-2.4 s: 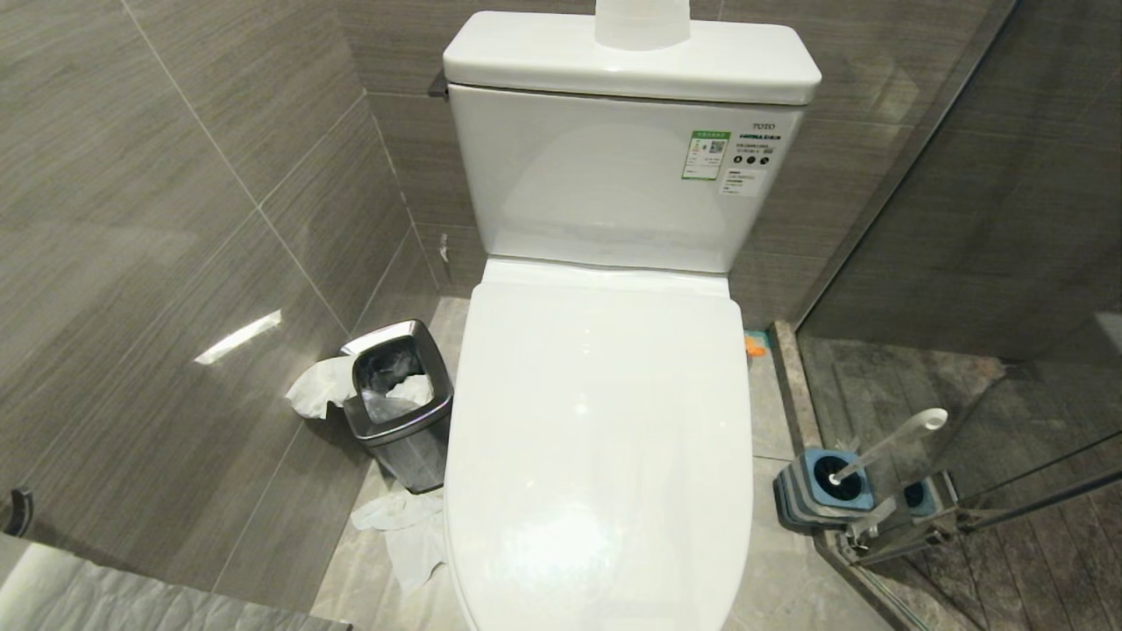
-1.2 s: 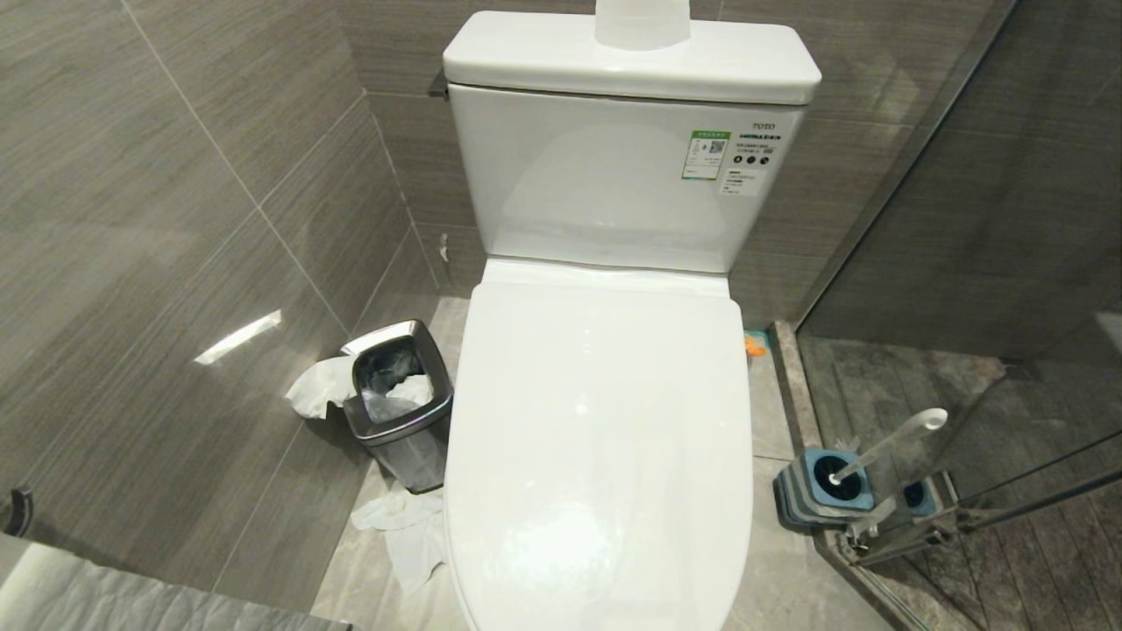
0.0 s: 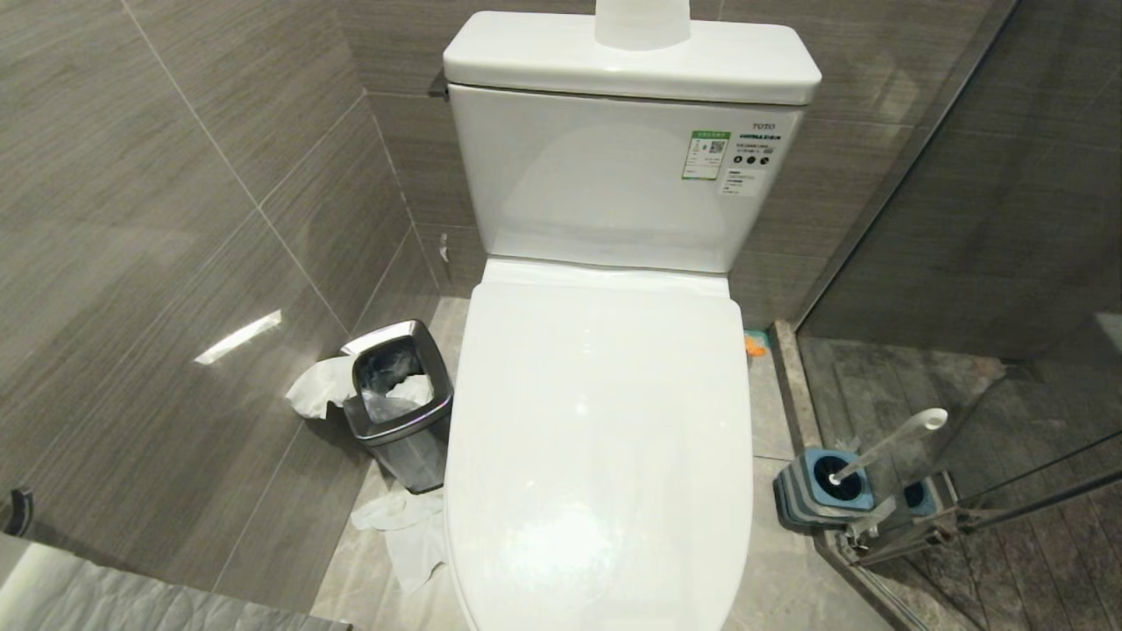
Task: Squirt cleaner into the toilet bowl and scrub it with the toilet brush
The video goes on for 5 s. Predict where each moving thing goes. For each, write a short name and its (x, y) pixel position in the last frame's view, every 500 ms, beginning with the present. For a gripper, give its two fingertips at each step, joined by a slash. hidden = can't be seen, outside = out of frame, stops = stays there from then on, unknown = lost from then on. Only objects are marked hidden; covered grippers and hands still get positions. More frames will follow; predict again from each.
robot's left gripper: outside outside outside outside outside outside (76, 384)/(79, 385) (163, 343)/(166, 344) (267, 319)/(269, 320) (344, 345)/(346, 346) (377, 369)/(377, 369)

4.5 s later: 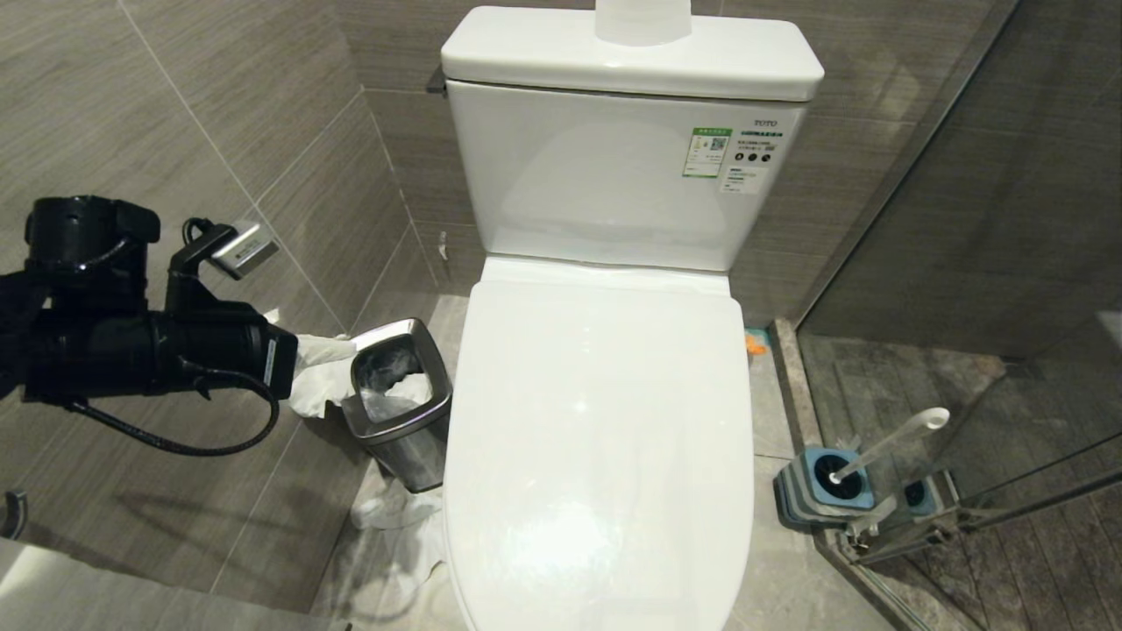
robot's left gripper: (348, 348)/(349, 349) (378, 370)/(379, 369) (402, 389)/(403, 388) (389, 418)/(389, 418) (385, 435)/(387, 424) (402, 482)/(397, 471) (410, 497)/(408, 500) (403, 510)/(400, 513) (424, 519)/(424, 530) (433, 517)/(438, 535) (436, 518)/(441, 531)

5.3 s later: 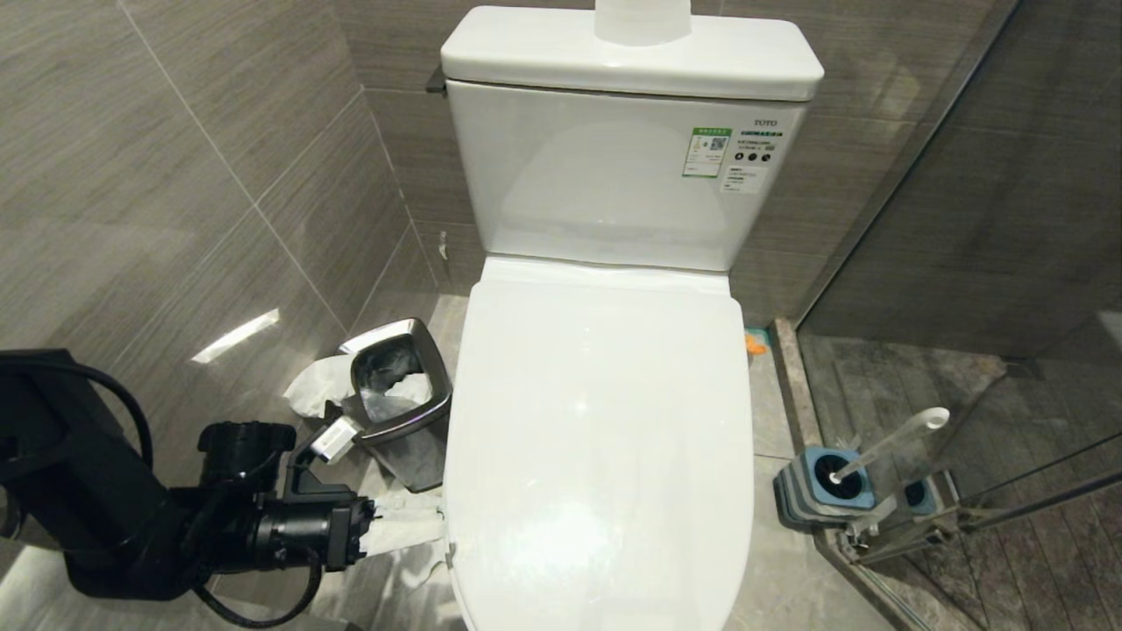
white toilet lid with seat: (598, 470) (598, 470) (598, 470) (598, 470) (598, 470) (599, 470) (602, 470) (604, 470) (606, 468) (610, 460) (613, 453)
robot's left gripper: (440, 518)/(445, 533) (444, 519)/(451, 535) (450, 522)/(464, 543) (458, 524)/(479, 551) (449, 520)/(467, 544) (455, 545)/(468, 571) (459, 543)/(465, 572) (463, 532)/(462, 565) (471, 531)/(468, 566) (474, 518)/(468, 546) (469, 469)/(456, 482)

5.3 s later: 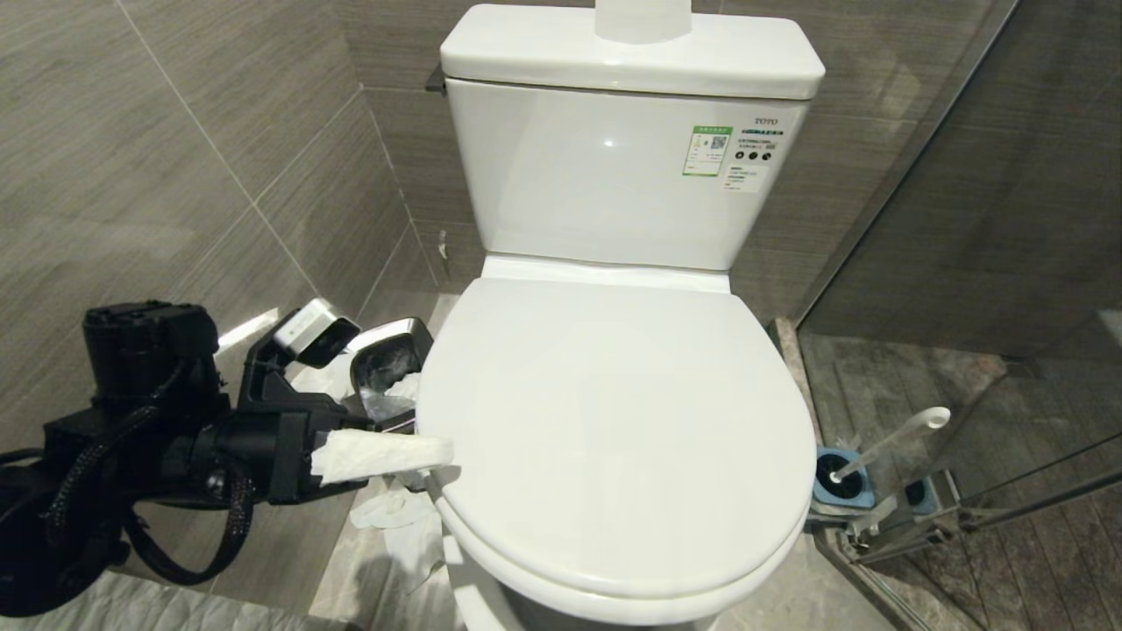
white toilet lid with seat: (615, 449) (622, 416) (628, 356) (639, 257) (644, 195) (642, 144) (637, 119) (634, 112) stops
robot's left gripper: (473, 449)/(454, 455) (474, 412)/(447, 411) (473, 354)/(436, 335) (482, 276)/(441, 251) (495, 214)/(458, 187) (486, 134)/(455, 105) (474, 81)/(468, 49) (491, 92)/(526, 76) (511, 78)/(565, 69) (522, 89)/(586, 92) (527, 83)/(596, 86)

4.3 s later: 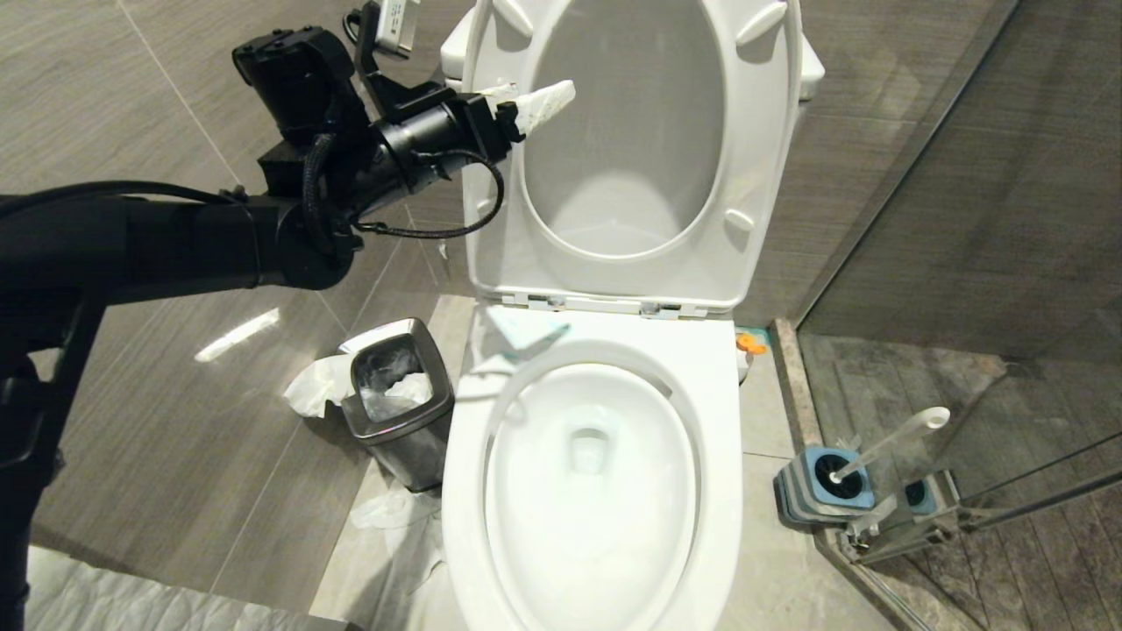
robot's left gripper: (518, 85)/(578, 84) (523, 92)/(590, 96) (524, 70)/(596, 70) (508, 20)/(585, 9) outside (402, 12)/outside (298, 122)/outside (273, 158)/(335, 109) (236, 147)/(309, 114) (222, 131)/(299, 106) (195, 96)/(237, 81)

